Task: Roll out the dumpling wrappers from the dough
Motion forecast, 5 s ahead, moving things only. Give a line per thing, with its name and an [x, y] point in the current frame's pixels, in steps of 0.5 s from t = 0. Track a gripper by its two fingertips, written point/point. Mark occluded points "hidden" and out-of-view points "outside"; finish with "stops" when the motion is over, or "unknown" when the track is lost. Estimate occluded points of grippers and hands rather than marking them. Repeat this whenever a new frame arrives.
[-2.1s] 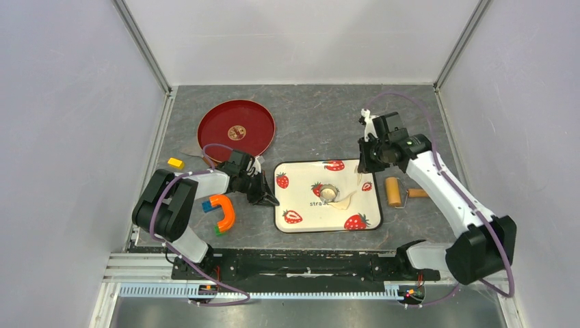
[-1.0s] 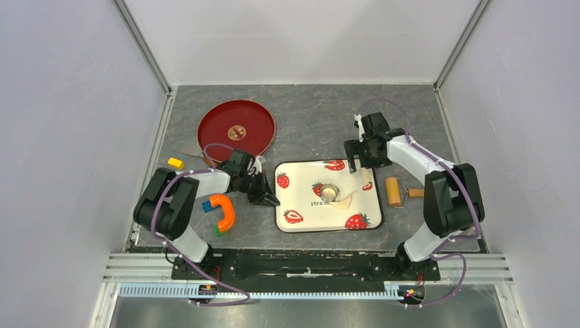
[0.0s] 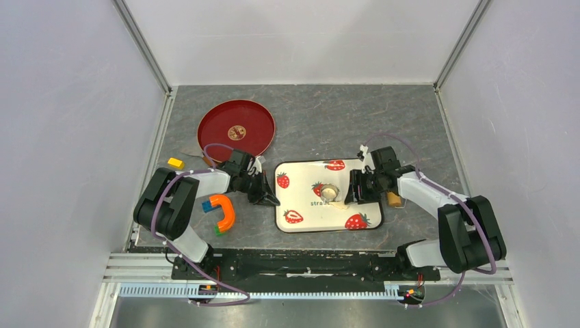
irregular dough scrap: [350, 194] [349, 196] [351, 194] [355, 188] [364, 171] stops
robot's right gripper: [345, 201]/[357, 201] [343, 197]/[347, 197] [350, 195]/[351, 195] [359, 180]/[360, 180] [365, 162]/[366, 162] [360, 170]/[380, 168] [362, 168]/[387, 165] [349, 173]/[367, 171] [331, 187]/[342, 184] [335, 191]/[338, 190] [337, 184]/[337, 184]

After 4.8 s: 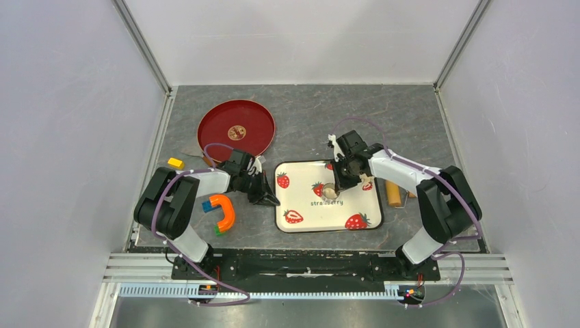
red round plate: [237, 131] [237, 131] [237, 131] [237, 131] [237, 131] [237, 131] [237, 131] [237, 131] [237, 131] [263, 135] [293, 133]
metal ring cutter: [330, 192] [330, 172] [335, 142] [344, 140] [344, 144] [343, 144] [343, 144] hidden hidden [343, 144] [351, 144]
robot's left gripper: [278, 204]/[278, 204] [278, 204]/[278, 204] [278, 204]/[278, 204] [279, 204]/[279, 204] [279, 204]/[279, 204] [265, 199]/[273, 197] [249, 162]/[260, 161] stops
robot's right gripper: [336, 190]/[337, 190] [337, 169]/[338, 169] [343, 140]/[344, 140] [351, 138]/[352, 138] [346, 140]/[358, 140] [322, 143]/[341, 140] [281, 147]/[298, 146] [262, 144]/[276, 147] [269, 142]/[273, 143] [297, 138]/[299, 138] [331, 139]/[333, 140]

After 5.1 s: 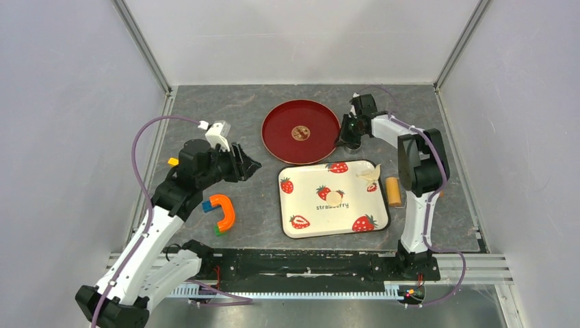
red round plate: [301, 132] [314, 131] [319, 130] stops
metal ring cutter: [353, 144] [367, 145] stops
wooden-handled metal scraper: hidden [202, 159] [202, 159] [202, 159] [203, 158] [205, 157] [209, 151] [216, 146] [242, 144] [264, 173] [284, 183]
robot's left gripper: [249, 163]/[260, 164] [253, 170]/[263, 169] [252, 181]/[265, 179] [234, 188]/[248, 181] [217, 185]/[230, 175] [210, 170]/[222, 163] [215, 167]/[216, 166] [217, 154]/[221, 153] [242, 168]/[246, 169] [253, 193]/[255, 196] [264, 204]/[266, 208]
robot's right gripper: [337, 143]/[339, 144] [351, 139]/[362, 142] [357, 164]/[378, 166] [362, 195]/[385, 196] [361, 201]/[384, 202] [359, 203]/[381, 204] [358, 206]/[381, 207] [357, 202]/[379, 202] [353, 198]/[374, 198] [343, 197]/[357, 196] [340, 184]/[348, 185]

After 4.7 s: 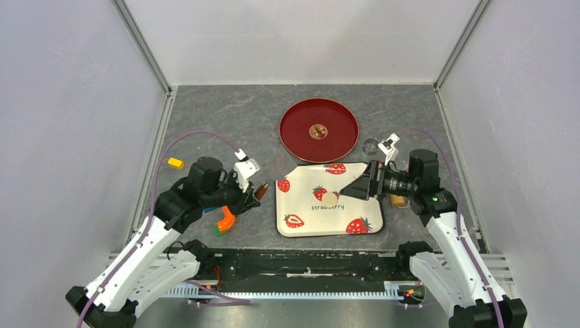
wooden-handled metal scraper: [274, 178] [291, 186] [306, 194] [307, 194] [309, 193] [305, 194] [301, 196] [298, 195] [290, 189] [293, 193] [297, 195]
robot's left gripper: [257, 198]/[259, 201] [267, 208]/[268, 212] [279, 207]/[280, 211] [280, 204]/[281, 208] [283, 201]/[286, 210] [277, 204]/[280, 210] [275, 203]/[278, 209] [273, 203]/[276, 209] [268, 197]/[271, 202] [272, 200]/[274, 205] [276, 199]/[279, 204]
robot's right gripper: [341, 190]/[351, 190] [339, 182]/[346, 183] [319, 198]/[327, 199] [314, 199]/[314, 199] [316, 199]/[316, 199] [315, 201]/[323, 200] [317, 201]/[330, 201] [343, 193]/[363, 195] [360, 202]/[383, 205] [362, 209]/[386, 212] [360, 209]/[383, 212]

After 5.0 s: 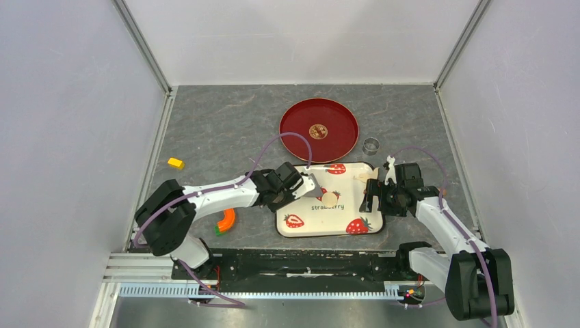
robot's left gripper: [276, 199]/[279, 204] [277, 199]/[279, 204] [275, 198]/[277, 204] [273, 203]/[275, 209] [272, 196]/[274, 202] [276, 200]/[278, 206] [277, 202]/[279, 208] [279, 202]/[281, 207] [282, 204]/[284, 209] [285, 206]/[288, 211] [288, 207]/[291, 212]

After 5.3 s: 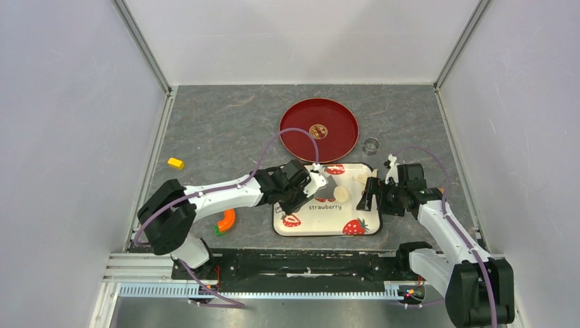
round dough wrapper: [341, 194] [336, 179] [312, 146] [315, 141] [318, 136] stops
wooden-handled metal scraper: [311, 196] [305, 185] [288, 156] [291, 150] [296, 145] [300, 139] [299, 139] [298, 138] [295, 138] [288, 140] [281, 142]
robot's left gripper: [295, 204]/[298, 209] [292, 197]/[295, 201] [276, 176]/[281, 178] [281, 152]/[286, 154] [282, 149]/[287, 152] [287, 150]/[291, 153] [287, 152]/[292, 155] [285, 149]/[289, 153] [280, 146]/[284, 150] [269, 139]/[273, 143] [265, 142]/[269, 145]
robot's right gripper: [357, 207]/[379, 210] [358, 193]/[380, 196] [346, 179]/[356, 179] [326, 134]/[326, 134] [311, 127]/[311, 127] [310, 129]/[310, 129] [313, 130]/[313, 130] [313, 128]/[313, 128] [312, 127]/[312, 127] [310, 130]/[310, 130] [298, 127]/[315, 131]

